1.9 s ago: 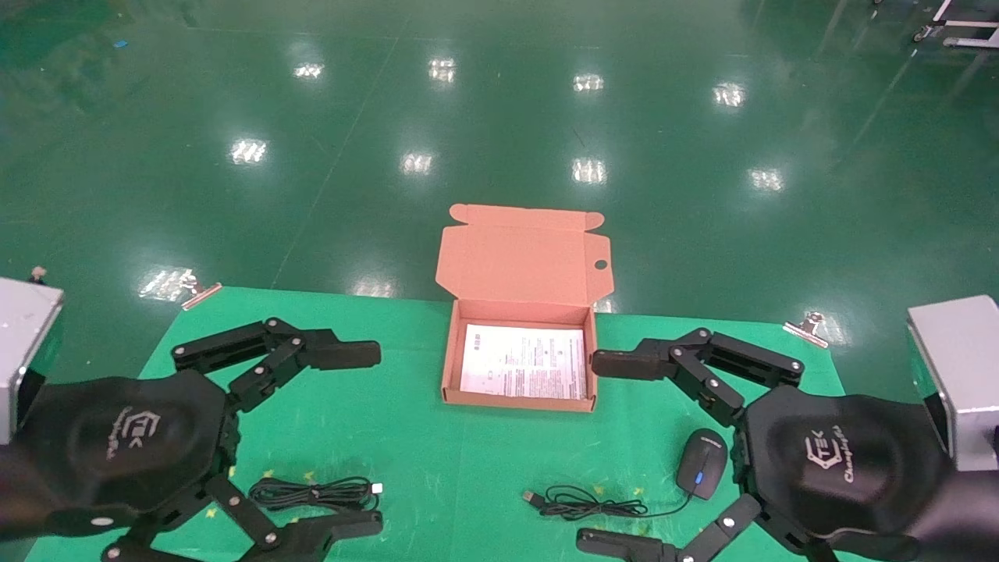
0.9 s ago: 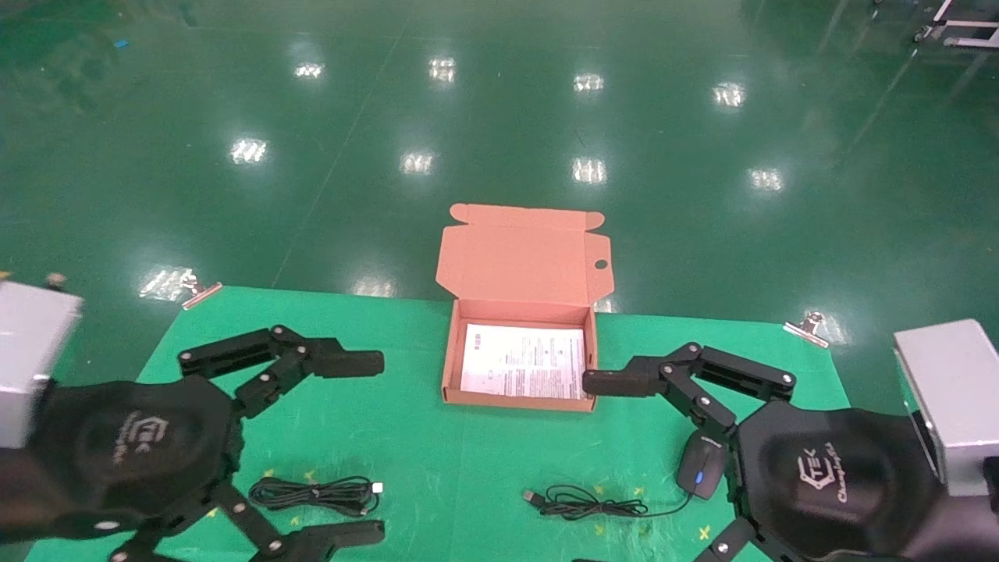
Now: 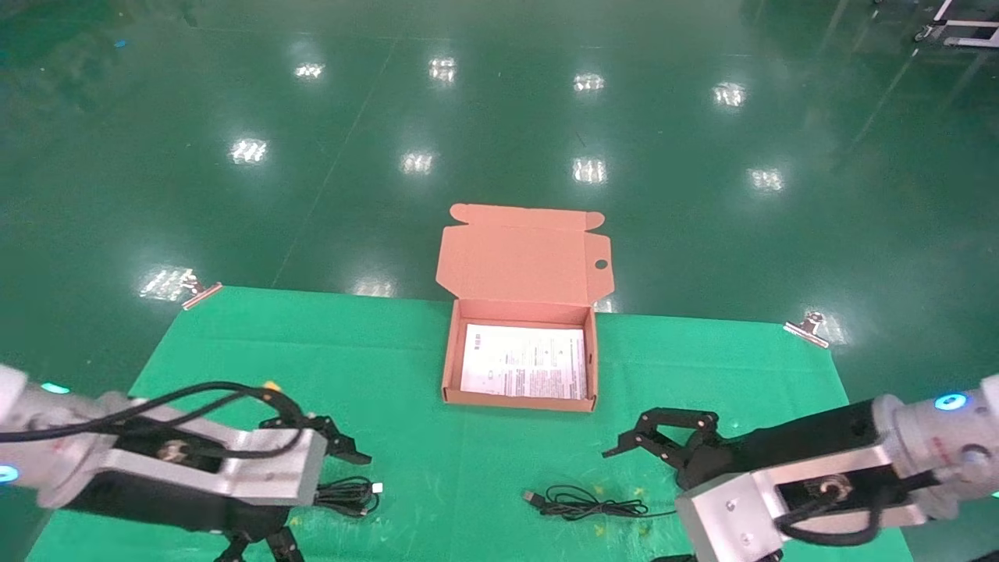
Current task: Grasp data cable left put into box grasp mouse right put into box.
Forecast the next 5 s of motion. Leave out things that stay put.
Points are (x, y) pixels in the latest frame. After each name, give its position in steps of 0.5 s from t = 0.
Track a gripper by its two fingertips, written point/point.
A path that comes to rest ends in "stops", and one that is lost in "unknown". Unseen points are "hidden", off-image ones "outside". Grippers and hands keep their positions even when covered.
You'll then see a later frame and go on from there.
black coiled data cable: (315, 495) (315, 495) (315, 495) (315, 495) (315, 495) (315, 495) (315, 496) (319, 493) (320, 492) (303, 381) (336, 264)
black wired mouse: (701, 464) (701, 464) (701, 464) (701, 464) (701, 464) (701, 464) (701, 464) (701, 464) (701, 464) (702, 432) (589, 237)
robot's left gripper: outside/(362, 486) outside/(324, 492) (298, 557)/(316, 488) (304, 542)/(308, 479) (297, 537)/(297, 478) (299, 534)/(299, 481) (303, 525)/(302, 493) (304, 515)/(304, 504) (302, 504)/(302, 496) (292, 406)/(291, 399) (315, 291)/(314, 283)
robot's right gripper: outside/(614, 475) (680, 545)/(637, 477) outside/(640, 496) (646, 560)/(623, 495) (631, 552)/(613, 488) (629, 548)/(612, 491) (623, 537)/(613, 502) (618, 525)/(615, 514) (622, 510)/(621, 507) (669, 391)/(669, 387) (644, 185)/(645, 181)

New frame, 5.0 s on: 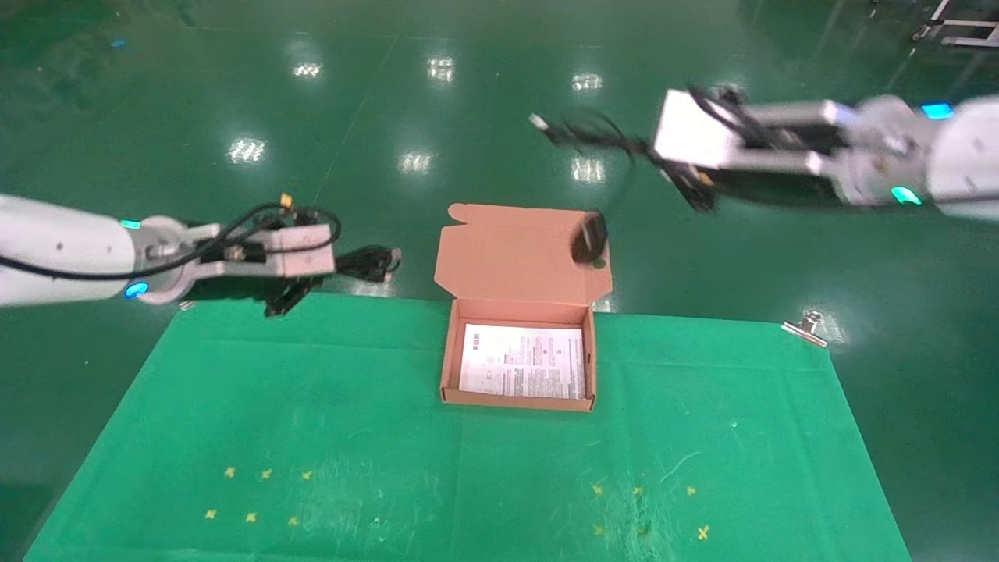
black coiled data cable: (336, 264) (353, 169) (336, 185) (292, 235) (287, 239) (282, 242) (278, 245) (311, 265) (410, 296) (479, 327) (503, 352)
black wired mouse: (589, 237) (523, 206) (507, 218) (518, 285) (514, 311) (510, 338) (503, 358) stops
robot's left gripper: (315, 291)/(314, 283) (332, 200)/(331, 192) (318, 208)/(317, 200) (265, 258)/(264, 250) (250, 267)/(249, 259) (250, 268)/(249, 260) (250, 268)/(248, 260) (274, 279)/(273, 271) (392, 311)/(392, 304) (467, 330)/(468, 323) (491, 353)/(491, 346)
robot's right gripper: (644, 185)/(645, 181) (547, 74)/(548, 70) (523, 103)/(524, 99) (514, 191)/(514, 188) (504, 255)/(504, 252) (528, 307)/(529, 304) (520, 328)/(521, 325) (528, 337)/(529, 332) (595, 316)/(600, 297) (671, 307)/(688, 260) (693, 305)/(718, 243)

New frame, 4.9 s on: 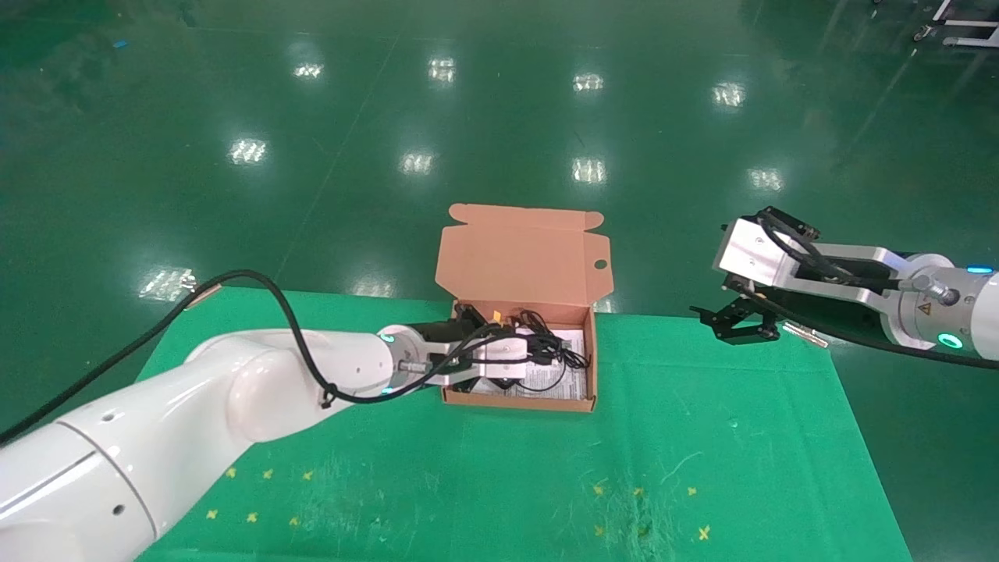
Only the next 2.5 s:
robot's left gripper: (487, 350)/(488, 343) (497, 360)/(497, 353) (493, 359)/(494, 341) (464, 251)/(462, 209) (446, 255)/(433, 200) (455, 321)/(431, 266)
robot's right gripper: (691, 306)/(715, 245) (694, 306)/(720, 242) (694, 304)/(720, 240) (726, 228)/(756, 157) (714, 256)/(742, 186) (661, 335)/(687, 268)

